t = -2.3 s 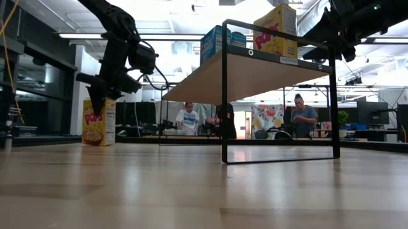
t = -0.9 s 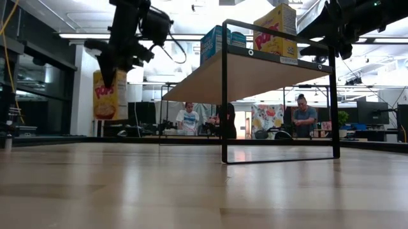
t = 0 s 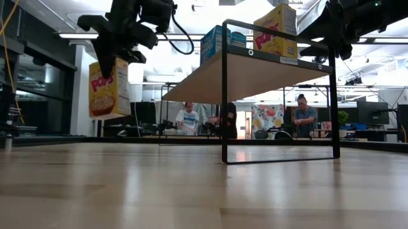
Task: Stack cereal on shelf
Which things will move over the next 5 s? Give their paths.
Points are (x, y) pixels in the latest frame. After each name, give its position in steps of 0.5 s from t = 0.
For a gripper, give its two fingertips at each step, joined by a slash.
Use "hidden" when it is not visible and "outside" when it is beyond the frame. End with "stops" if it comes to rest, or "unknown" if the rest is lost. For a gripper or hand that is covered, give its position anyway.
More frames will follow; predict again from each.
yellow Corn Pops cereal box: (109, 88) (106, 83) (95, 50) (102, 23) (127, 4) (159, 1) hidden hidden hidden hidden hidden
robot's left gripper: (114, 82)/(105, 78) (110, 77)/(102, 70) (92, 47)/(83, 34) (109, 14)/(99, 3) outside outside outside outside outside outside outside
robot's right gripper: (295, 39)/(299, 53) (296, 37)/(298, 52) (296, 7)/(289, 29) outside/(291, 0) outside outside outside outside outside outside outside

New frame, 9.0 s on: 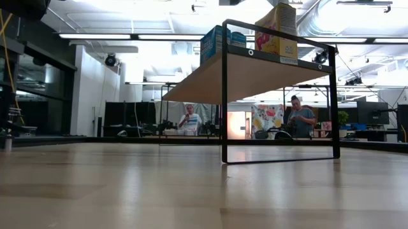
yellow Corn Pops cereal box: hidden hidden hidden (164, 7) (168, 6) (174, 4) (197, 2) (229, 1) (228, 17) (228, 28) (229, 28)
robot's right gripper: outside outside outside outside outside outside outside outside outside (228, 18)/(237, 21) (229, 23)/(237, 26)

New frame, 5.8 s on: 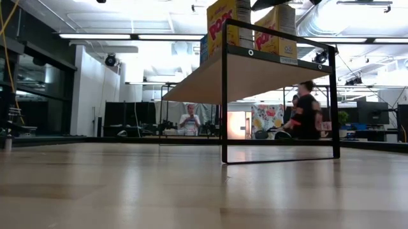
robot's left gripper: outside outside outside outside outside (14, 19)/outside outside outside outside outside outside
robot's right gripper: outside/(251, 12) outside outside outside outside outside outside outside stops

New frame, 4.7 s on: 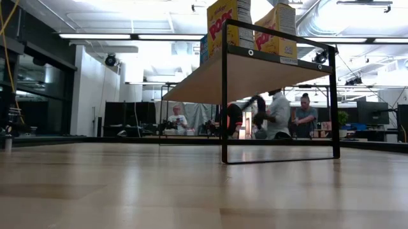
green Apple Jacks cereal box: hidden (47, 34) (155, 6) (173, 40) (180, 59) (182, 65) stops
robot's left gripper: outside (54, 9)/outside outside (174, 33)/(178, 30) (178, 55)/(182, 52) (180, 61)/(185, 58) (184, 57)/(191, 51) (173, 32)/(178, 27) (164, 61)/(164, 61) (169, 72)/(169, 72) (171, 72)/(171, 72)
robot's right gripper: outside outside outside outside outside/(285, 2) stops

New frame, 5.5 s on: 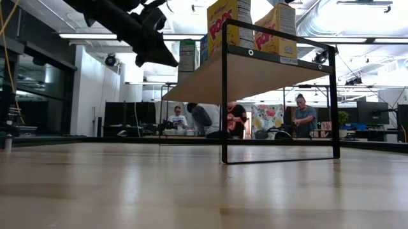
green Apple Jacks cereal box: (188, 63) (188, 63) (190, 63) (194, 64) (194, 64) (194, 64) (194, 64) (196, 64) stops
robot's left gripper: (178, 64)/(178, 64) (181, 58)/(181, 58) (191, 60)/(191, 60) (197, 58)/(197, 58) (178, 54)/(178, 54) (185, 68)/(185, 68) (182, 68)/(182, 68) (186, 63)/(186, 63) (184, 65)/(184, 65) (147, 55)/(147, 55) (114, 55)/(114, 55)
robot's right gripper: outside/(285, 2) outside/(285, 2) outside/(285, 2) outside/(285, 2) outside/(285, 2) outside/(285, 2) outside/(285, 3) outside/(285, 3) outside/(285, 3) outside/(285, 3) (288, 5)/(293, 9)

